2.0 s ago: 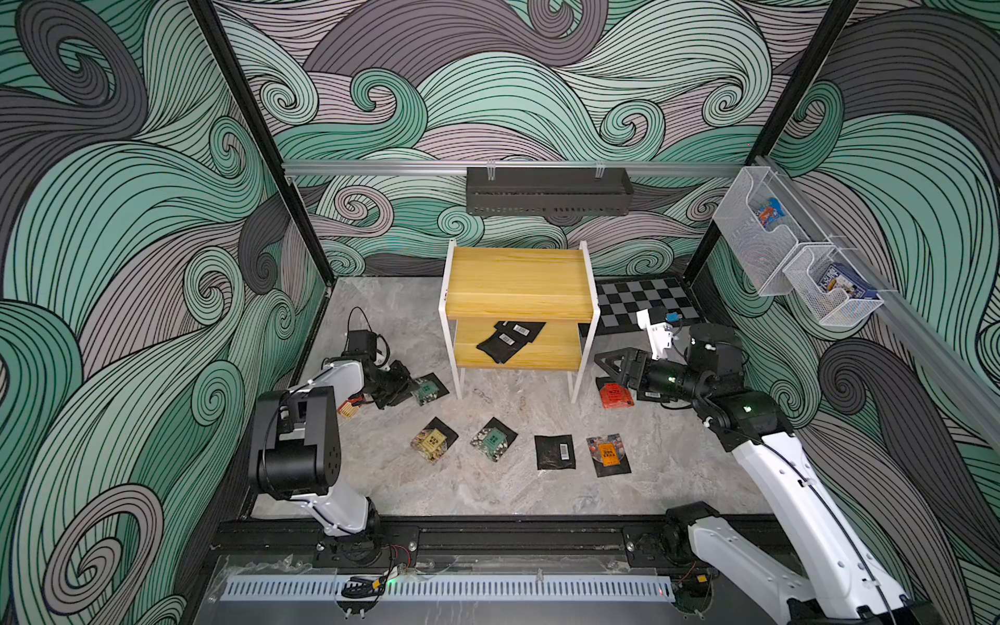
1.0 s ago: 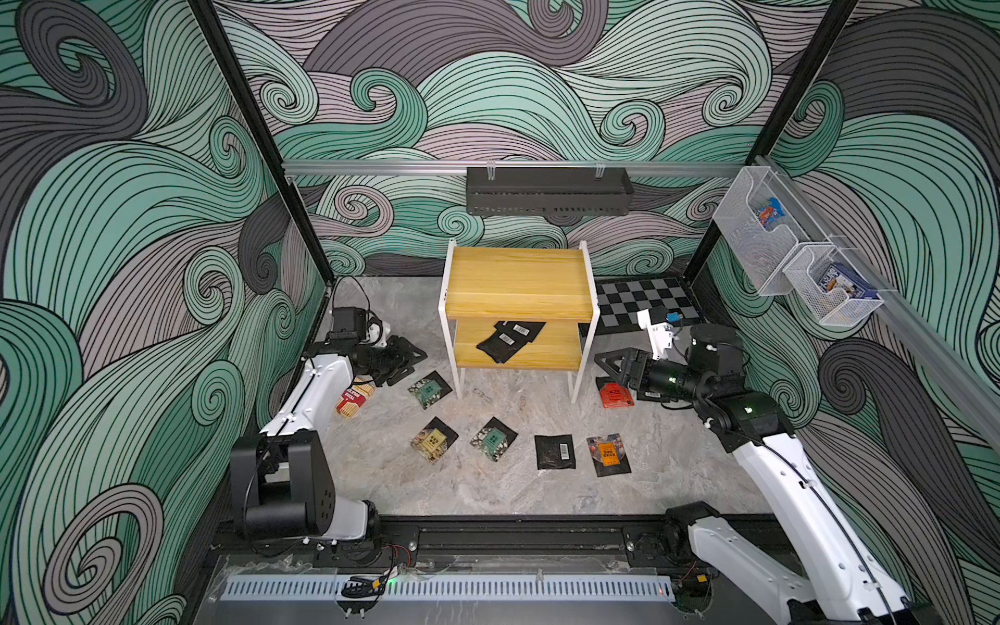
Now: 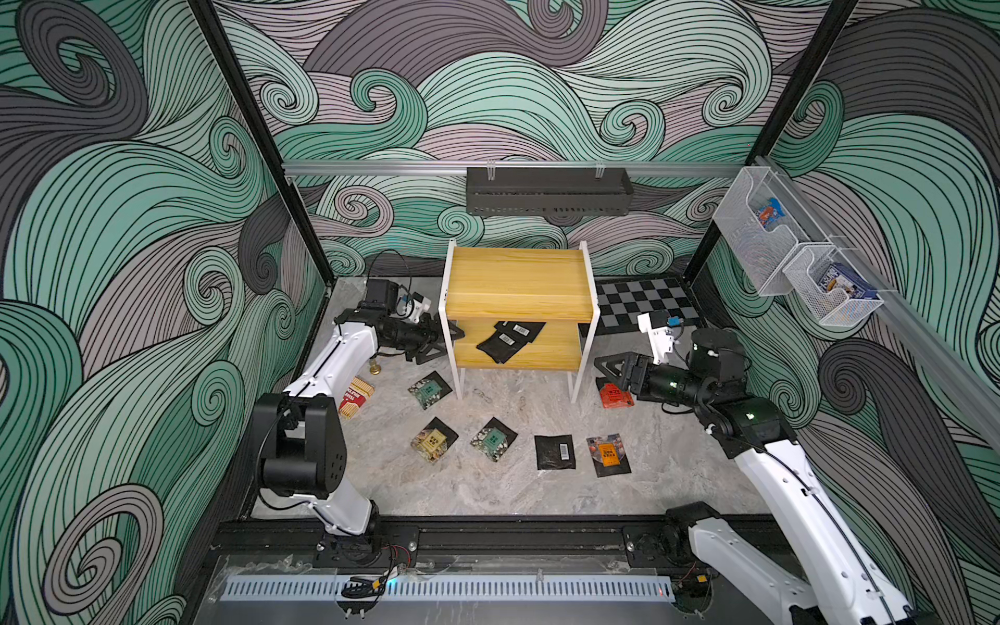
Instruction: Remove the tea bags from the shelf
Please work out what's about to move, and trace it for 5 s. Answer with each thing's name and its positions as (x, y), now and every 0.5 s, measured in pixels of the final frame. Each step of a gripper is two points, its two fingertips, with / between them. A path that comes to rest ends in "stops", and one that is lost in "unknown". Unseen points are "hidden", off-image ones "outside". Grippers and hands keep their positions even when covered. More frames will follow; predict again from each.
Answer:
black tea bag: (502, 344) (502, 344) (502, 344) (498, 344) (480, 343) (466, 343) (459, 343) (446, 340) (426, 333) (423, 339) (424, 344)
robot's left gripper: (448, 350)/(463, 335) (464, 355)/(479, 342) (472, 361)/(488, 348) (467, 360)/(482, 349) (449, 357)/(461, 348) (446, 350)/(451, 347) (441, 344)/(441, 344) (428, 340)/(428, 340) (408, 334)/(408, 334) (409, 340)/(409, 340) (411, 344)/(411, 344)

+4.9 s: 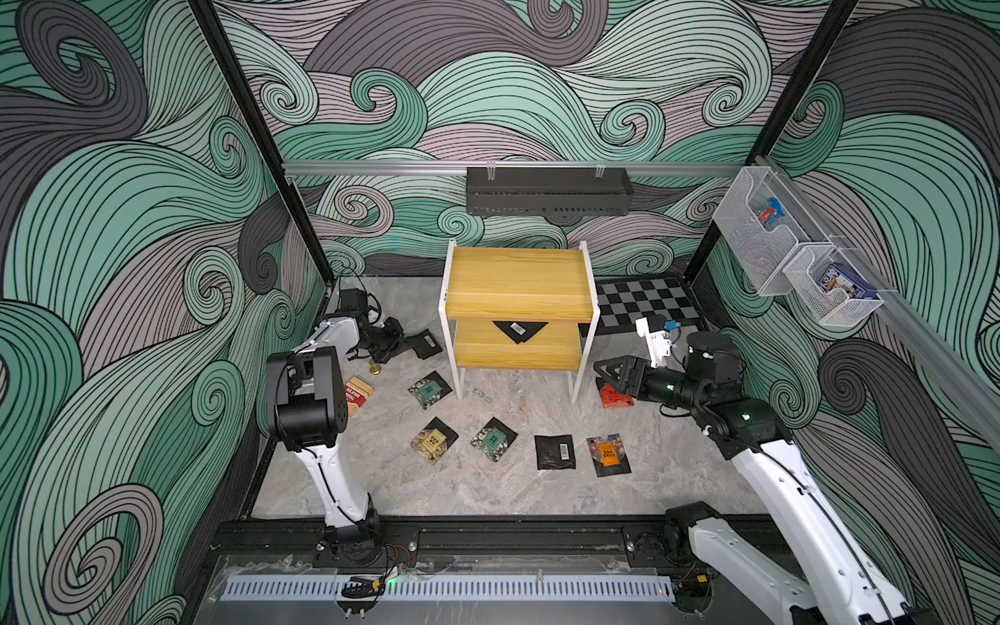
robot's left gripper: (411, 345)/(411, 345) (414, 343)/(414, 343) (408, 349)/(415, 342) (405, 334)/(416, 324) (413, 334)/(425, 323) (426, 348)/(439, 337) (429, 348)/(442, 338) (432, 350)/(444, 340) (436, 354)/(449, 344) stops
robot's right gripper: (595, 366)/(606, 368) (595, 365)/(607, 368) (597, 370)/(609, 372) (597, 372)/(609, 374) (597, 362)/(612, 367) (608, 337)/(624, 347) (600, 324)/(619, 342) (580, 312)/(596, 330) (549, 315)/(565, 332) stops

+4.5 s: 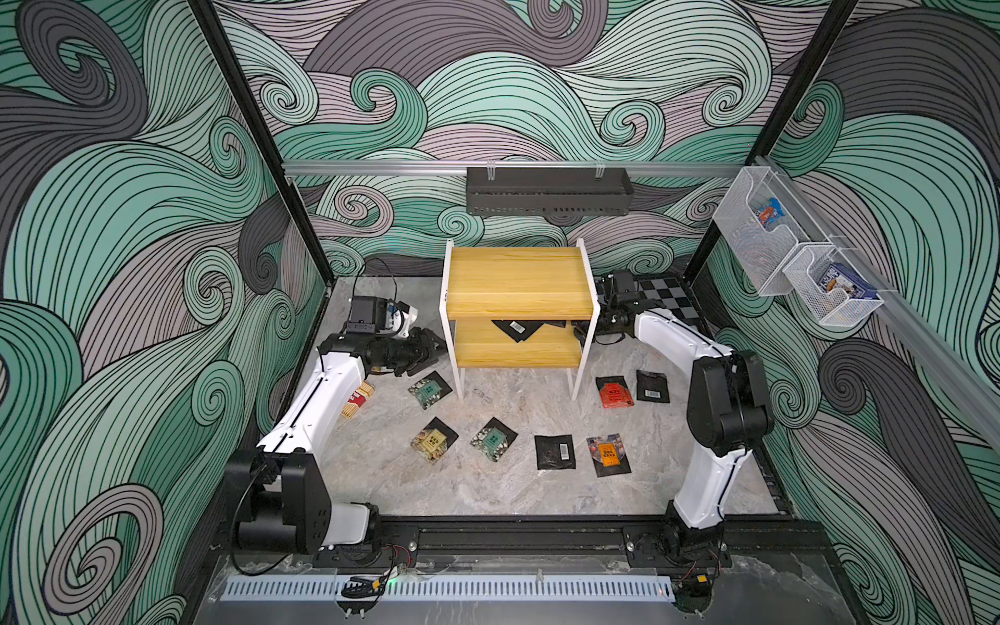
black tea bag: (519, 323) (520, 323) (529, 325) (542, 329) (542, 330) (542, 330) (557, 327) (560, 327) (559, 327) (559, 327) (570, 327)
robot's right gripper: (540, 320)/(556, 335) (544, 320)/(559, 333) (552, 322)/(569, 334) (570, 327)/(587, 339) (561, 320)/(578, 332) (551, 329)/(567, 339) (566, 325)/(577, 333) (582, 327)/(584, 328) (576, 322)/(591, 332) (567, 327)/(578, 335) (581, 326)/(584, 328)

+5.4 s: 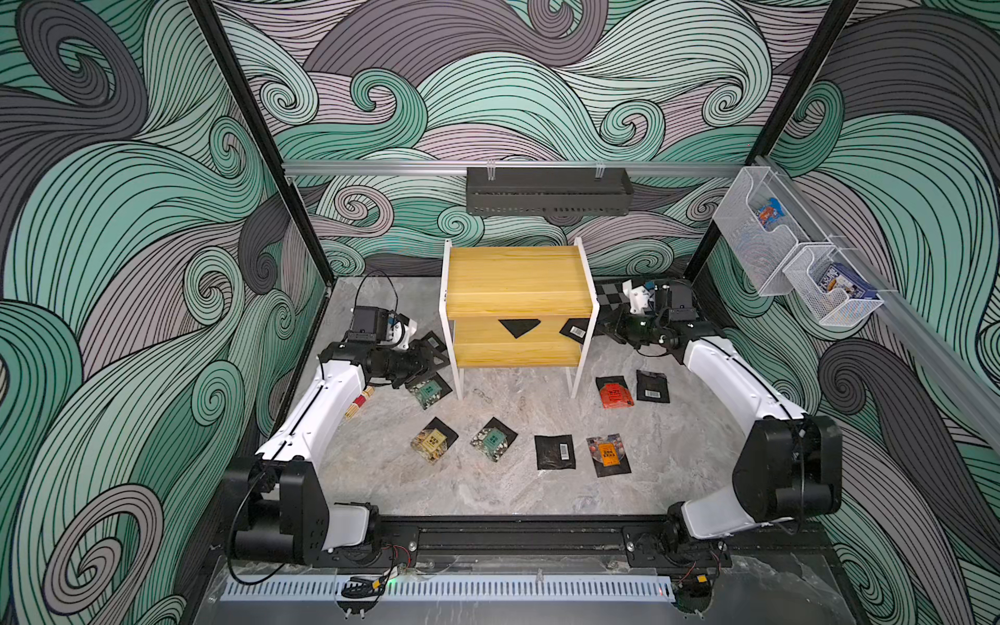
black tea bag: (581, 327) (626, 349) (647, 376) (653, 405) (652, 421) stops
robot's left gripper: (436, 371)/(449, 362) (437, 371)/(449, 362) (437, 371)/(449, 362) (436, 371)/(449, 362) (436, 371)/(449, 362) (436, 370)/(448, 362) (434, 370)/(446, 361) (432, 361)/(446, 351) (437, 350)/(451, 336) (444, 347)/(455, 333) (449, 349)/(459, 339)
robot's right gripper: (594, 323)/(594, 323) (638, 339)/(638, 339) (661, 389)/(661, 389) (667, 409)/(667, 409) (667, 426)/(668, 427) (665, 424)/(675, 436) (662, 397)/(677, 415) (633, 358)/(654, 376) (607, 335)/(628, 353) (581, 321)/(596, 334) (570, 314)/(571, 315)

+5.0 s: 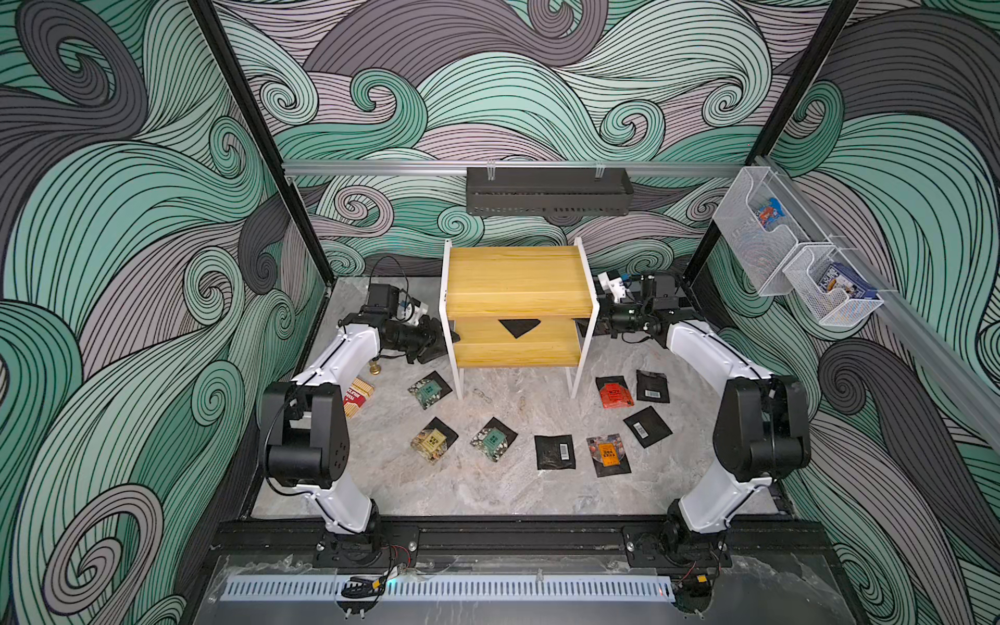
black tea bag: (520, 320) (520, 320) (520, 319) (521, 318) (527, 317) (539, 320) (548, 327) (553, 330) (555, 329) (559, 327) (580, 327)
robot's right gripper: (570, 314)/(571, 315) (542, 314)/(542, 314) (532, 316)/(532, 316) (528, 315)/(528, 315) (539, 314)/(539, 314) (553, 319)/(553, 319) (565, 327)/(568, 328) (571, 319)/(587, 326) (559, 328)/(577, 337) (561, 329)/(570, 335) (583, 327)/(583, 327)

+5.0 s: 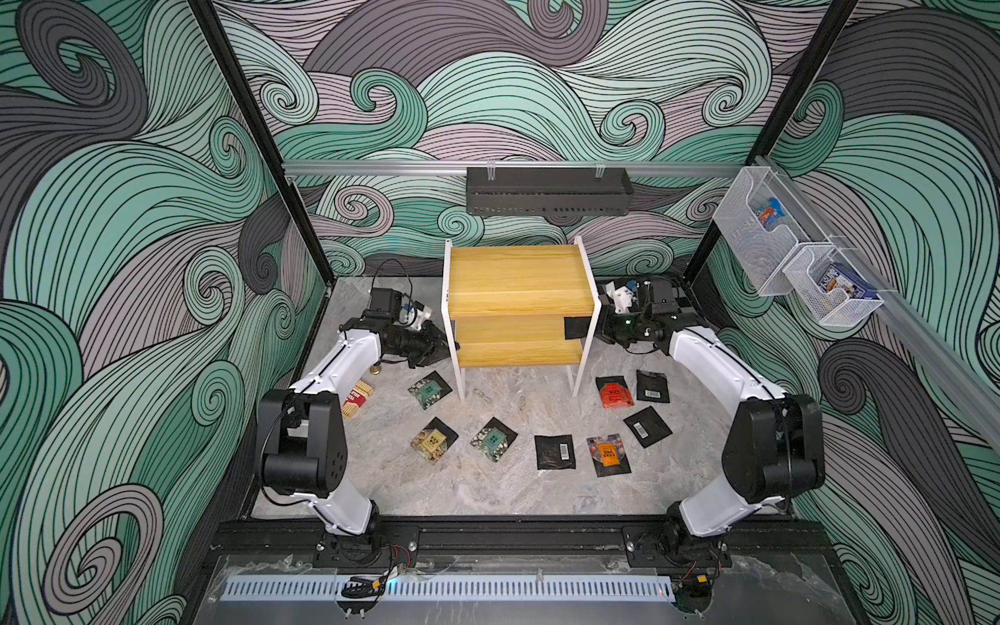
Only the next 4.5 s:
black tea bag: (580, 327) (605, 323) (631, 329) (664, 351) (696, 375) (698, 385) (694, 387) stops
robot's left gripper: (454, 351)/(459, 347) (454, 352)/(459, 347) (451, 346)/(460, 337) (435, 343)/(446, 331) (429, 367)/(440, 355) (429, 371)/(440, 358) (430, 374)/(440, 361) (430, 372)/(440, 360) (424, 376)/(439, 360) (401, 366)/(428, 346)
robot's right gripper: (583, 327)/(583, 327) (607, 323)/(607, 323) (627, 332)/(627, 332) (665, 356)/(665, 356) (704, 381)/(704, 381) (703, 388)/(703, 388) (699, 386)/(702, 397) (708, 385)/(714, 405) (669, 370)/(683, 394) (632, 340)/(665, 361)

